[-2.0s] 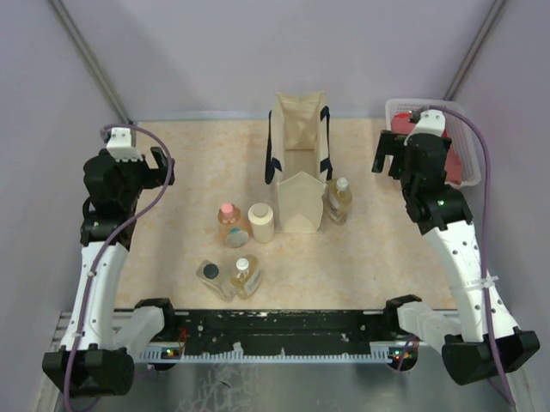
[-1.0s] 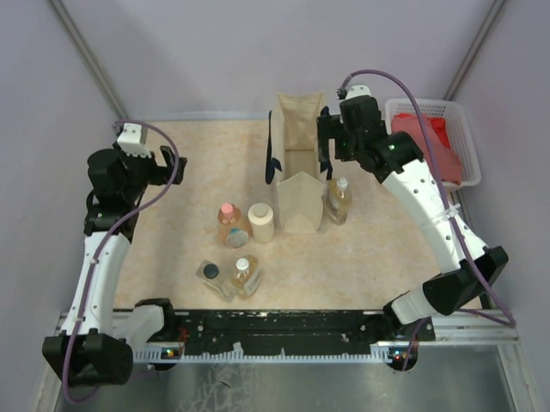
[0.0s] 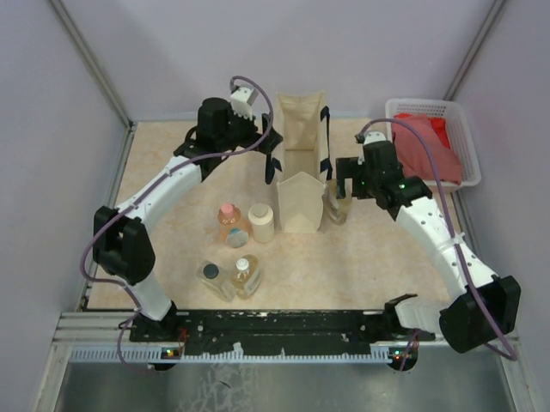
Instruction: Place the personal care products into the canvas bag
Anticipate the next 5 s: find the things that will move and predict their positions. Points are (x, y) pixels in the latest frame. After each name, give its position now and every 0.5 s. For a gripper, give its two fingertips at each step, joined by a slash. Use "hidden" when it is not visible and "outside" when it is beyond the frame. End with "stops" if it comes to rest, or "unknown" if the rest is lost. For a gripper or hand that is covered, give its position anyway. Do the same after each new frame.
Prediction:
canvas bag: (299, 162) (297, 162) (294, 164) (291, 167) (293, 170) (296, 176) (298, 182) stops
yellow bottle with white cap: (339, 201) (337, 201) (337, 201) (344, 203) (350, 124) (297, 134) (298, 148) (298, 161) (298, 164) stops
robot's left gripper: (256, 128)/(280, 137) (265, 140)/(276, 143) (270, 148)/(270, 148) (269, 152)/(269, 152) (272, 154)/(272, 154) (278, 157)/(278, 157) (280, 163)/(280, 163) (276, 165)/(276, 165) stops
robot's right gripper: (339, 188)/(371, 185) (333, 192)/(363, 185) (328, 194)/(353, 188) (338, 194)/(353, 190) (346, 102)/(366, 99) (283, 111)/(300, 103) (285, 121)/(302, 115) (286, 150)/(300, 144) (293, 152)/(305, 145) (289, 160)/(300, 152) (289, 141)/(314, 125)

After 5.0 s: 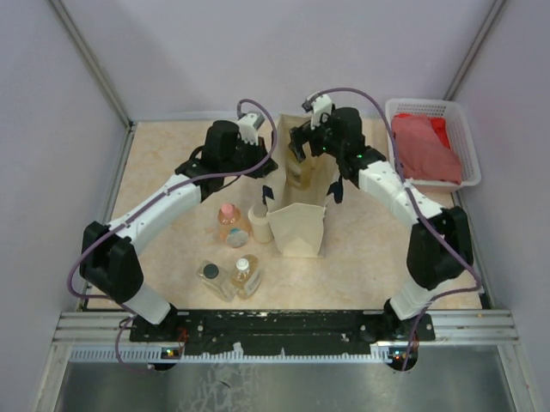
orange bottle with pink cap: (233, 227) (233, 227) (233, 227) (233, 227) (233, 227) (232, 227) (232, 227) (228, 231) (225, 202) (227, 163) (260, 159)
robot's left gripper: (276, 166)/(277, 166) (256, 161)/(280, 168) (218, 179)/(247, 183) (202, 219)/(232, 220) (209, 221)/(238, 223) (214, 217)/(242, 224) (222, 218)/(240, 224) (217, 222)/(236, 227) (209, 195)/(230, 199) (205, 153)/(227, 163) (246, 142)/(262, 155)
robot's right gripper: (289, 145)/(313, 129) (310, 126)/(342, 116) (324, 148)/(357, 141) (326, 158)/(353, 152) (326, 162)/(353, 156) (328, 164)/(355, 158) stops

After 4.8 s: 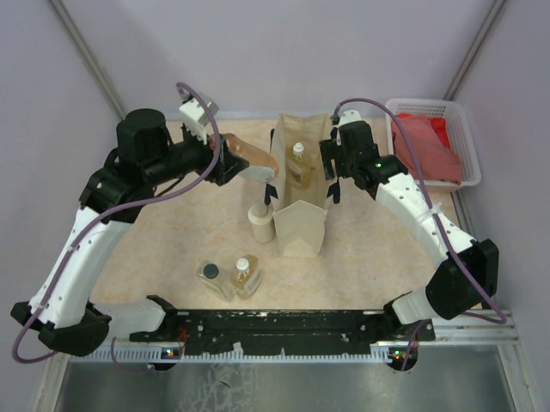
orange bottle with pink cap: (248, 158) (278, 160) (294, 168) (297, 176) (298, 183) (299, 187) stops
robot's left gripper: (230, 149)/(248, 161) (268, 140)/(282, 152) (286, 149)/(297, 162) (294, 160)/(303, 174) (294, 162)/(304, 176) (298, 154)/(314, 174) (290, 127)/(309, 150) (236, 161)/(262, 178) (234, 201)/(259, 215) (247, 208)/(269, 221) (253, 213)/(272, 224)
robot's right gripper: (330, 167)/(356, 160) (330, 166)/(356, 160) (326, 166)/(352, 162) (331, 162)/(359, 158) (340, 158)/(371, 155) (341, 158)/(372, 155) (338, 158)/(369, 156) (335, 161)/(366, 158) stops

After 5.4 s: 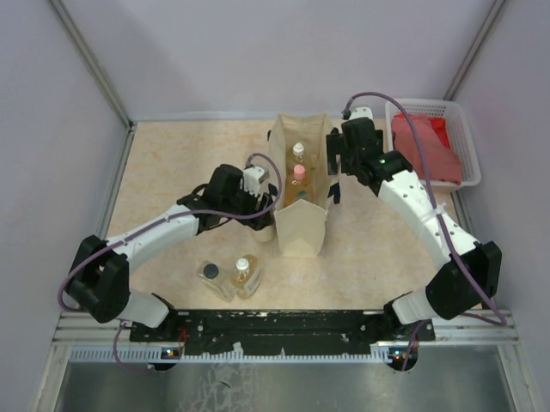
cream cylindrical bottle: (261, 221) (236, 197) (242, 153) (274, 153) (288, 172) (295, 192) (300, 208) (302, 216) hidden hidden hidden
robot's left gripper: (256, 212)/(272, 222) (227, 189)/(248, 199) (225, 138)/(248, 152) (267, 137)/(283, 154) (280, 168)/(292, 183) (295, 182)/(305, 197) (296, 197)/(307, 212) (306, 207)/(316, 222) (304, 205)/(317, 225) (275, 164)/(297, 186) (233, 227)/(257, 241)

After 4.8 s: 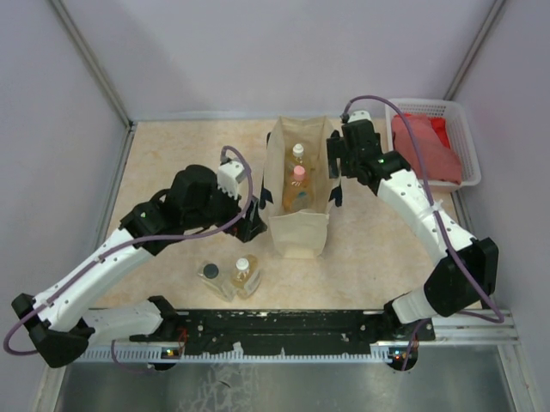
yellow bottle with white cap: (246, 276) (246, 276) (246, 276) (247, 276) (247, 259) (247, 205) (266, 182) (289, 175) (296, 183) (300, 189) (300, 190)
robot's left gripper: (242, 211)/(266, 227) (227, 250)/(251, 263) (235, 263)/(258, 276) (248, 267)/(260, 275) (241, 251)/(255, 260) (226, 189)/(243, 199) (262, 155)/(278, 171) (291, 148)/(303, 165) (298, 164)/(309, 180) (309, 172)/(316, 188) (314, 172)/(320, 188)

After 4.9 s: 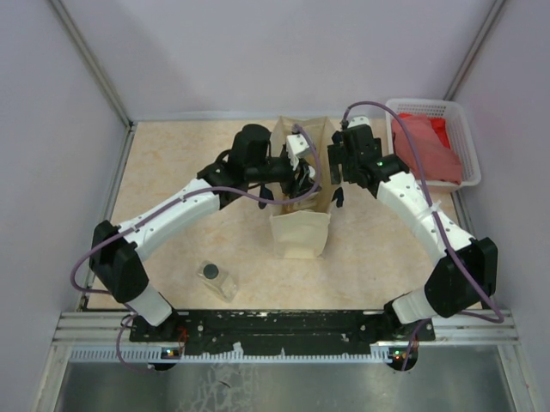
orange bottle with pink cap: (298, 190) (296, 183) (293, 176) (296, 182) (297, 186) stops
yellow bottle with white cap: (302, 191) (290, 188) (285, 187) (291, 192) (292, 198) (296, 203) (299, 207) stops
robot's left gripper: (314, 172)/(321, 188) (291, 166)/(299, 180) (283, 161)/(291, 174) (296, 176)/(302, 189) (298, 188)/(305, 200) (293, 172)/(307, 191) (243, 145)/(271, 159) (200, 224)/(232, 224) (172, 269)/(202, 252) (190, 260)/(218, 242) (199, 273)/(226, 255)

